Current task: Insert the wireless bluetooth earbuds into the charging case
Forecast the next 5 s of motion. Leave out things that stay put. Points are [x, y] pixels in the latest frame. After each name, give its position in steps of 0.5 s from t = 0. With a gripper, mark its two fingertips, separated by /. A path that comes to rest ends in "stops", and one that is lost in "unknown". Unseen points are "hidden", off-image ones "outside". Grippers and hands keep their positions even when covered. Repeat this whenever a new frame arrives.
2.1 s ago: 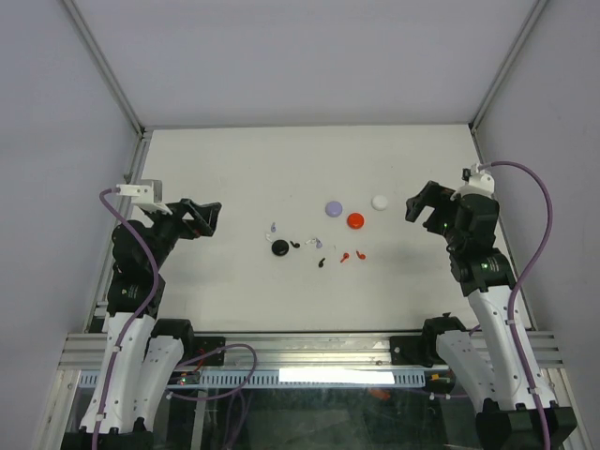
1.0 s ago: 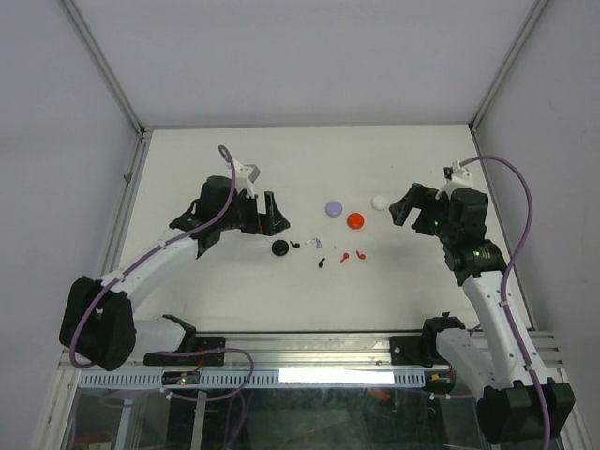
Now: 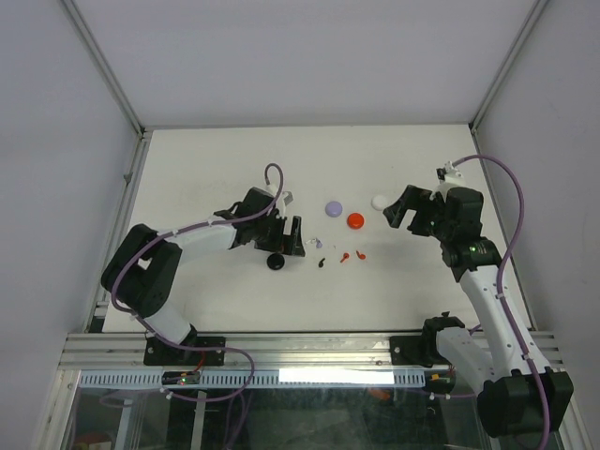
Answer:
black round charging case: [276, 262] [273, 269] [274, 269] [280, 270] [293, 268] hidden hidden hidden hidden hidden [312, 246]
robot's left gripper: [281, 250]/[304, 254] [268, 256]/[295, 261] [262, 267]/[291, 271] [271, 273]/[301, 278] [286, 272]/[316, 279] [277, 257]/[297, 279] [283, 257]/[295, 279] [289, 261]/[298, 274] [290, 255]/[301, 267] [299, 242]/[310, 255] [305, 241]/[315, 254]
robot's right gripper: [385, 211]/[413, 216] [384, 212]/[411, 217] [383, 212]/[410, 217] [382, 212]/[410, 217] [381, 213]/[408, 217] [378, 213]/[405, 216] [378, 213]/[405, 215] [375, 215]/[401, 216] [350, 231]/[374, 229] [322, 235]/[344, 232] [306, 247]/[324, 244]

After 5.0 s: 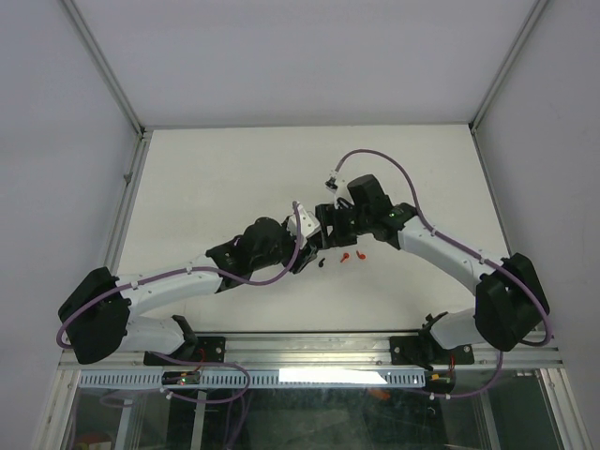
black round charging case: [312, 246] [313, 245] [312, 239] [308, 237] [302, 241] [299, 245] [298, 252] [299, 257] stops
robot's left gripper: [306, 241]/[316, 255] [305, 242]/[316, 256] [284, 233]/[302, 251] [291, 233]/[297, 240] [296, 238]/[299, 240] [298, 241]/[298, 242] [297, 248]/[297, 250] [301, 255]/[300, 257] stops
robot's right gripper: [306, 248]/[323, 245] [309, 249]/[312, 249] [313, 242]/[317, 240] [307, 240]/[310, 238] [302, 241]/[304, 239] [300, 247]/[301, 245] [300, 253]/[300, 250] [300, 258]/[300, 256] [300, 261]/[301, 256] [303, 256]/[304, 250] [300, 257]/[302, 250]

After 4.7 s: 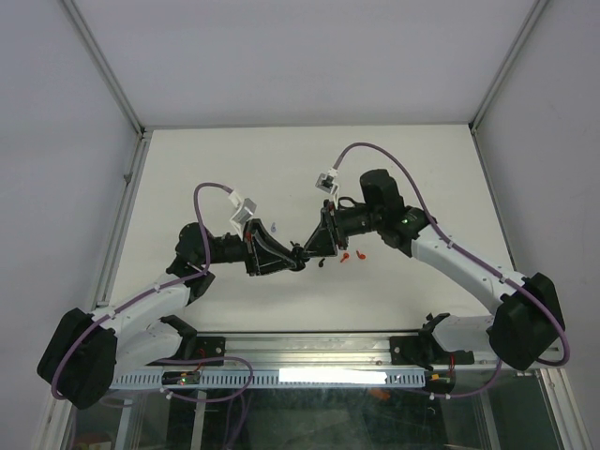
black round charging case: [298, 259] [296, 256] [296, 256] [300, 263] [302, 267] [302, 264] [300, 264] [300, 264] [297, 263] [283, 256] [269, 248]
robot's left gripper: [297, 258]/[297, 262] [297, 254]/[297, 259] [297, 253]/[297, 263] [297, 252]/[298, 268] [300, 260]/[302, 279] [302, 264]/[302, 274] [301, 266]/[302, 273] [300, 264]/[301, 276] [300, 267]/[301, 273] [285, 259]/[288, 264] [267, 251]/[272, 254]
robot's right gripper: [302, 255]/[304, 249] [300, 256]/[301, 252] [301, 255]/[302, 252] [304, 262]/[305, 258] [307, 263]/[308, 260] [306, 262]/[307, 259] [306, 261]/[307, 258] [305, 262]/[306, 258] [304, 263]/[306, 258] [305, 258]/[315, 246] [311, 258]/[324, 251]

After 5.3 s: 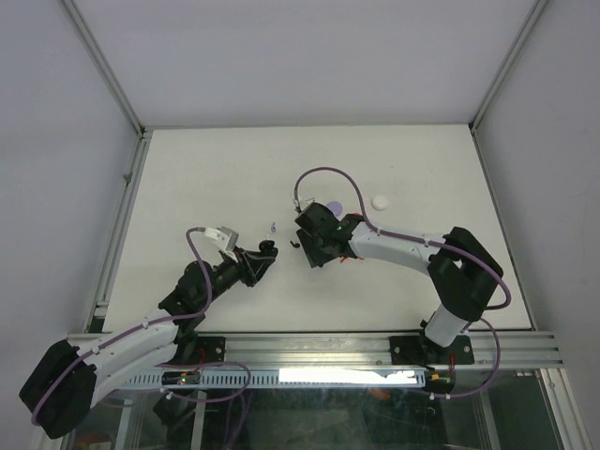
black round charging case: [268, 249] [271, 250] [272, 251] [274, 252] [275, 252] [278, 254] [281, 256] [284, 255] [286, 250] hidden [286, 249]
robot's left gripper: [268, 254]/[273, 257] [271, 255]/[275, 258] [272, 256]/[276, 259] [273, 257]/[278, 260] [275, 257]/[279, 260] [279, 261]/[283, 265] [281, 262]/[285, 265] [283, 260]/[287, 264] [287, 253]/[290, 258] stops
robot's right gripper: [313, 260]/[327, 254] [319, 266]/[330, 261] [334, 256]/[345, 251] [354, 242]/[366, 239] [340, 237]/[351, 235] [340, 242]/[348, 241] [341, 243]/[346, 242] [330, 241]/[333, 240] [302, 235]/[305, 232] [285, 240]/[287, 236] [282, 244]/[284, 240]

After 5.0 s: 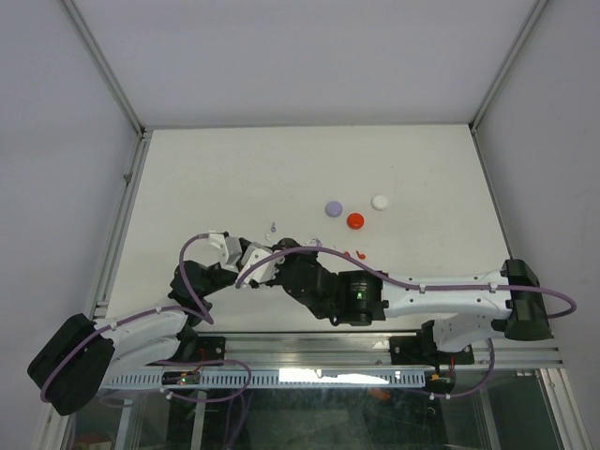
robot's left gripper: [289, 251]/[291, 258] [289, 254]/[292, 261] [289, 257]/[292, 264] [290, 259]/[292, 265] [290, 260]/[292, 266] [289, 261]/[291, 267] [290, 263]/[292, 269] [291, 264]/[292, 270] [291, 263]/[293, 269] [290, 258]/[292, 265] [286, 249]/[289, 256]
robot's right gripper: [282, 244]/[284, 240] [283, 247]/[284, 243] [283, 247]/[284, 243] [284, 248]/[285, 245] [285, 249]/[287, 245] [286, 255]/[287, 251] [285, 257]/[286, 253] [285, 258]/[286, 255] [281, 263]/[283, 256] [280, 259]/[288, 244] [278, 256]/[291, 235]

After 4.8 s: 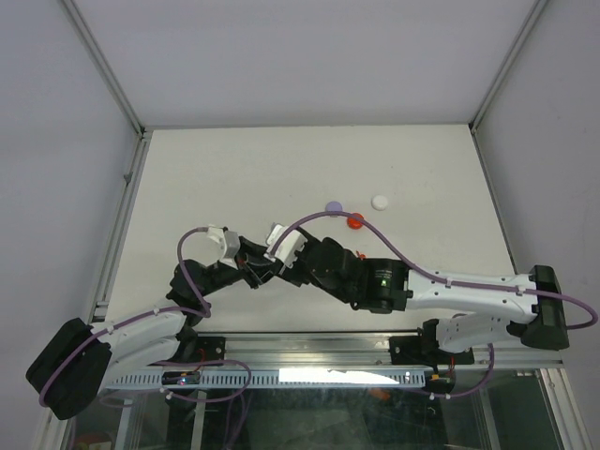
black round charging case: hidden [273, 238] [274, 242] [276, 245] [277, 245] [266, 239] [257, 241] stops
robot's left gripper: [288, 252]/[290, 258] [277, 244]/[281, 249] [273, 246]/[277, 250] [278, 248]/[281, 253] [279, 249]/[282, 254] [264, 243]/[269, 246] [255, 245]/[261, 247] stops
robot's right gripper: [279, 259]/[289, 241] [289, 230]/[306, 213] [287, 236]/[303, 221] [283, 245]/[298, 229] [279, 254]/[292, 236] [284, 245]/[299, 231] [287, 241]/[295, 235] [285, 243]/[291, 239] [290, 259]/[295, 255] [293, 250]/[298, 245] [295, 251]/[301, 246]

